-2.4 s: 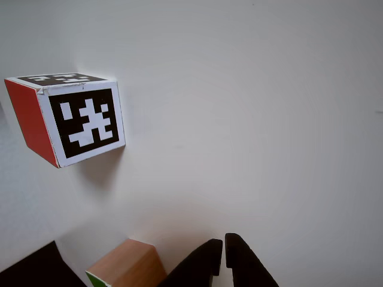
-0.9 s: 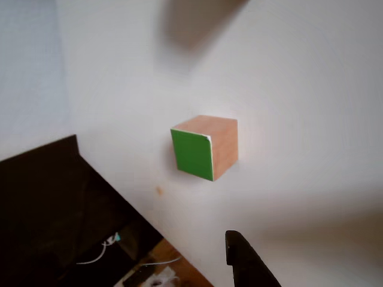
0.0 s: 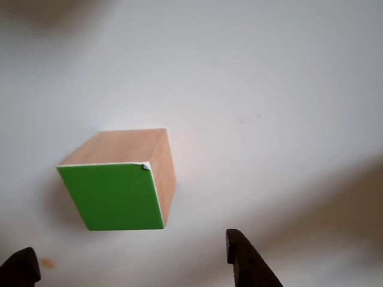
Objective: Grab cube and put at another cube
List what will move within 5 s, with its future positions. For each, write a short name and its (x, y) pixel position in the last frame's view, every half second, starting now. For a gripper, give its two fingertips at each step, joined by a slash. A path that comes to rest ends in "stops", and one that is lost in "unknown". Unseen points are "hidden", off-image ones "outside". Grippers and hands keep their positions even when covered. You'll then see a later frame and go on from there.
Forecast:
wooden cube with green top: (122, 176) (147, 185) (127, 237) (141, 241) (154, 245) (162, 247) stops
black two-finger gripper: (31, 248)/(230, 230) (25, 250)/(230, 230) (25, 250)/(230, 230) (51, 245)/(231, 230) (77, 240)/(233, 230) (93, 237)/(233, 230) stops

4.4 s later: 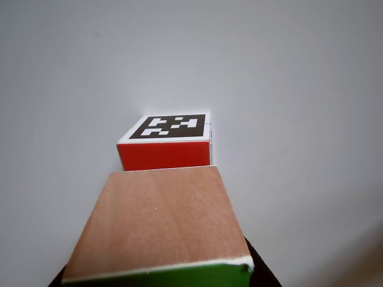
wooden cube with green top: (162, 247) (162, 247) (162, 247) (162, 248) (162, 248) (160, 253) (158, 259) (172, 196) (179, 164) (183, 141) (166, 121)
black two-finger gripper: (93, 237)/(233, 230) (93, 237)/(233, 230) (93, 237)/(233, 230) (93, 237)/(233, 230) (93, 237)/(233, 230) (91, 237)/(233, 229) (75, 236)/(232, 229) (55, 240)/(231, 228) (85, 238)/(230, 230) (127, 234)/(229, 232) (193, 233)/(228, 233)

